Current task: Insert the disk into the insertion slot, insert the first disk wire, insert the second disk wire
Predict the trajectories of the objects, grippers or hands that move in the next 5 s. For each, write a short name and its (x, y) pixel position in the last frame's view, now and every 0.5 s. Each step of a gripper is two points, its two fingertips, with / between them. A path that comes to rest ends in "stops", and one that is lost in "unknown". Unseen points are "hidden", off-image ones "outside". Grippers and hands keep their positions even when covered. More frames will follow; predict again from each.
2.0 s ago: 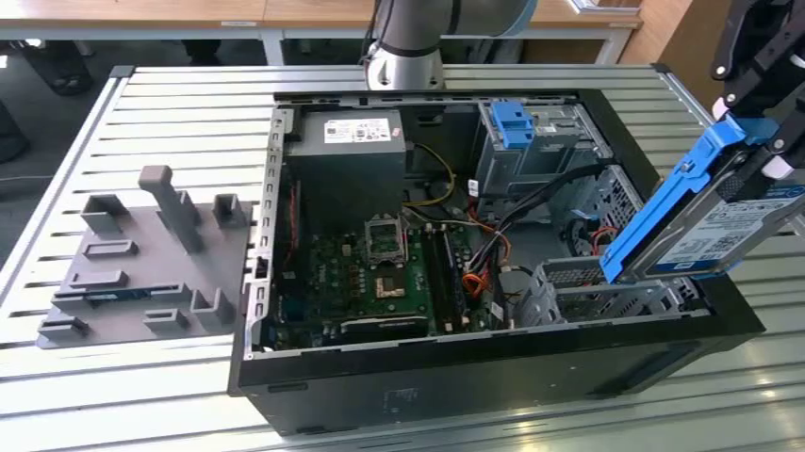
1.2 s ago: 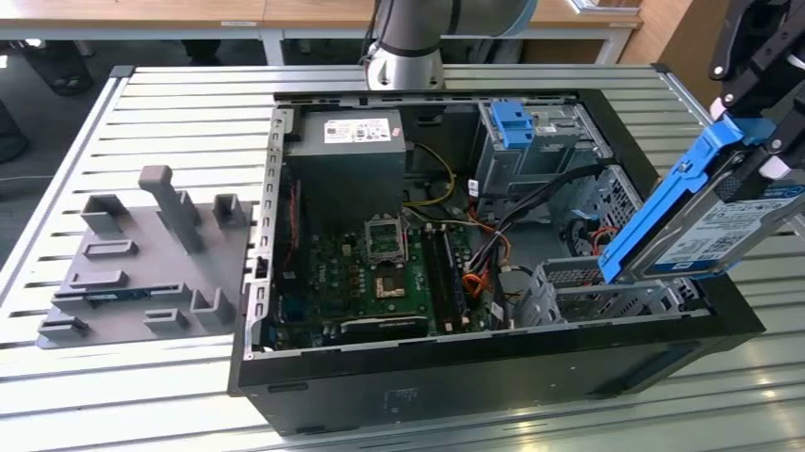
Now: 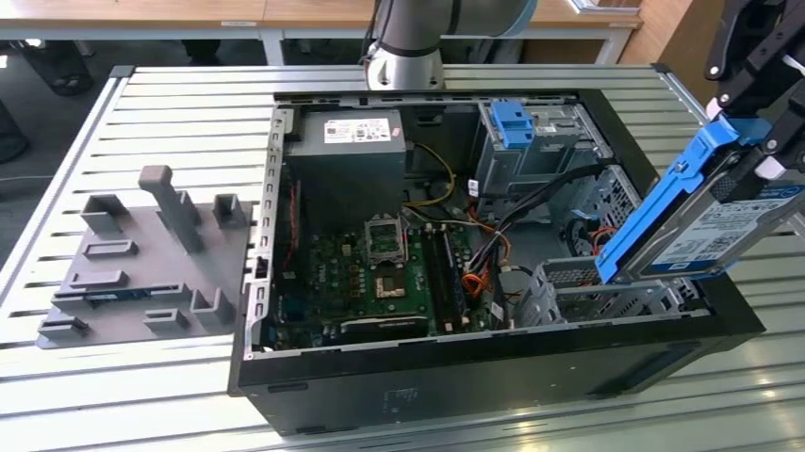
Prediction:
hard disk in blue caddy: (713, 212) (710, 212) (708, 212) (707, 212) (705, 212) (703, 212) (701, 212) (694, 210) (687, 208) (680, 207) (673, 205)
gripper: (701, 161)/(726, 191) (698, 161)/(723, 192) (697, 161)/(721, 192) (695, 161)/(720, 192) (693, 162)/(718, 192) (691, 162)/(716, 192) (689, 162)/(714, 193) (686, 162)/(710, 193) (680, 162)/(703, 192) (669, 159)/(692, 188) (660, 156)/(682, 186)

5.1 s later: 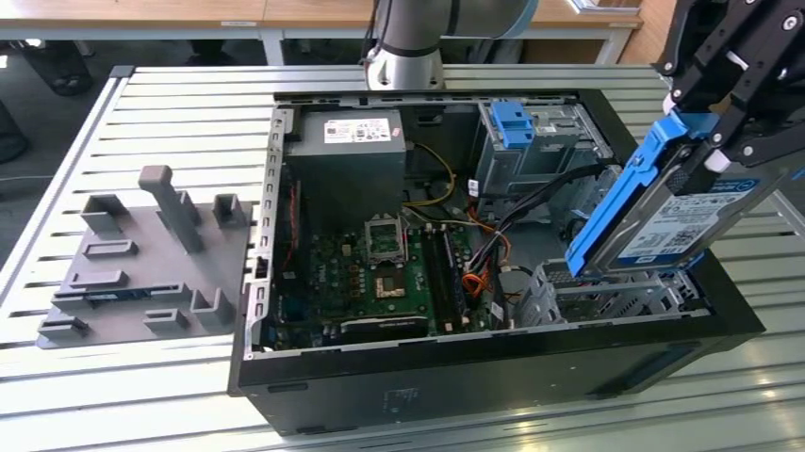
hard disk in blue caddy: (672, 205) (666, 204) (660, 202) (656, 203) (652, 203) (650, 203) (647, 204) (645, 207) (643, 210) stops
gripper: (659, 156)/(681, 185) (653, 155)/(674, 183) (648, 155)/(668, 183) (644, 156)/(663, 184) (641, 157)/(660, 185) (639, 158)/(658, 186) (636, 158)/(655, 185) (633, 161)/(652, 188) (632, 165)/(651, 192) stops

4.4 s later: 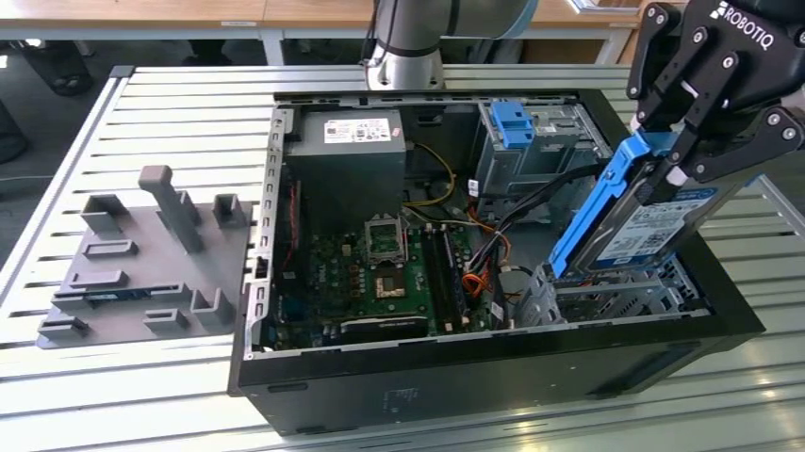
hard disk in blue caddy: (642, 213) (641, 214) (639, 216) (637, 218) (635, 219) (634, 221) stops
gripper: (630, 169)/(649, 196) (629, 171)/(648, 198) (628, 172)/(646, 199) (626, 175)/(644, 201) (625, 177)/(643, 203) (623, 179)/(641, 205) (623, 179)/(640, 205) (622, 179)/(639, 205) stops

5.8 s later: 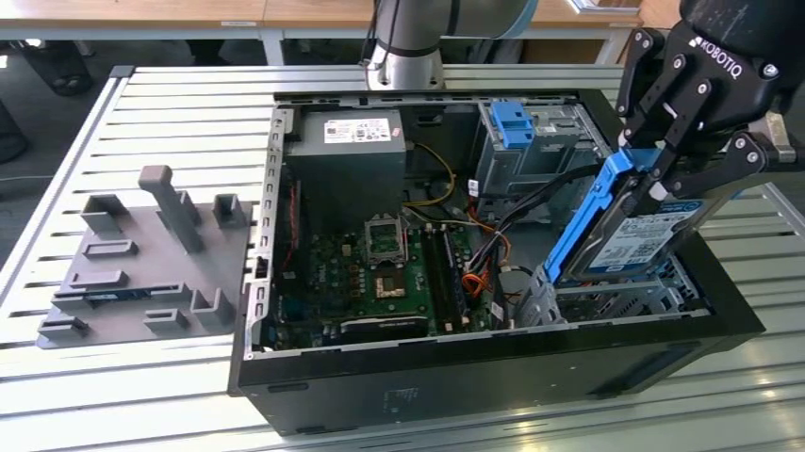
hard disk in blue caddy: (628, 225) (627, 225) (626, 226) (625, 227) (624, 228) (623, 230) (621, 232) (620, 234) (618, 237) (616, 240) (613, 244)
gripper: (618, 183)/(635, 209) (619, 182)/(635, 208) (618, 182)/(634, 208) (617, 184)/(633, 210) (616, 186)/(631, 212) (614, 188)/(629, 214) (612, 191)/(627, 217) (611, 193)/(626, 219) (609, 196)/(623, 222) (607, 200)/(621, 225) (605, 203)/(619, 229)

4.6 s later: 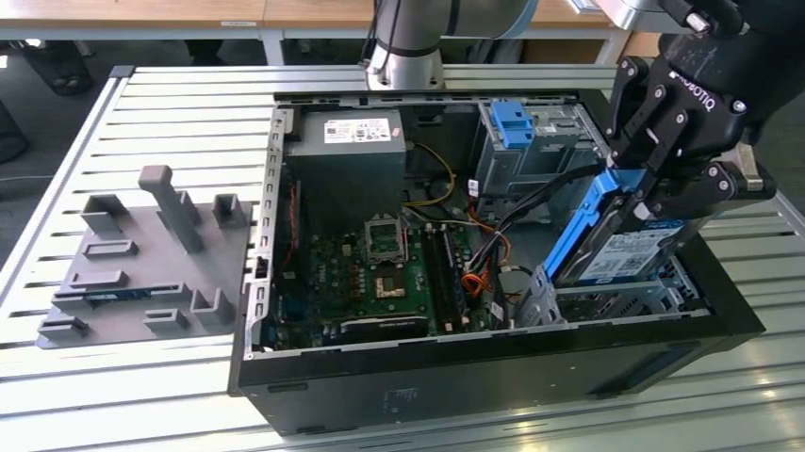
hard disk in blue caddy: (615, 241) (613, 244) (610, 247) (608, 251) (606, 254) (604, 256) (603, 257) (601, 259) (599, 263) (597, 266) (595, 268)
gripper: (606, 200)/(621, 226) (604, 204)/(618, 229) (602, 207)/(616, 233) (600, 211)/(613, 236) (598, 214)/(611, 239) (597, 215)/(610, 241) (596, 217)/(609, 243) (594, 219)/(607, 245) (592, 222)/(605, 247) (590, 226)/(603, 251) (589, 228)/(601, 253)

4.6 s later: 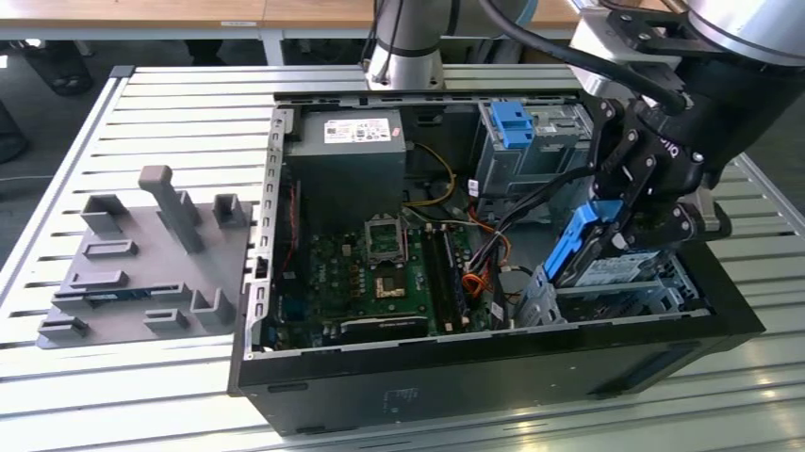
hard disk in blue caddy: (596, 266) (595, 269) (593, 271) (591, 273) (589, 276) (587, 278) (585, 281) (583, 283) (582, 285) stops
gripper: (590, 226)/(602, 251) (589, 228)/(601, 253) (586, 232)/(598, 257) (585, 235)/(596, 259) (583, 237)/(595, 262) (581, 240)/(593, 265) (580, 242)/(591, 267) (578, 245)/(590, 269) (577, 246)/(588, 271) stops

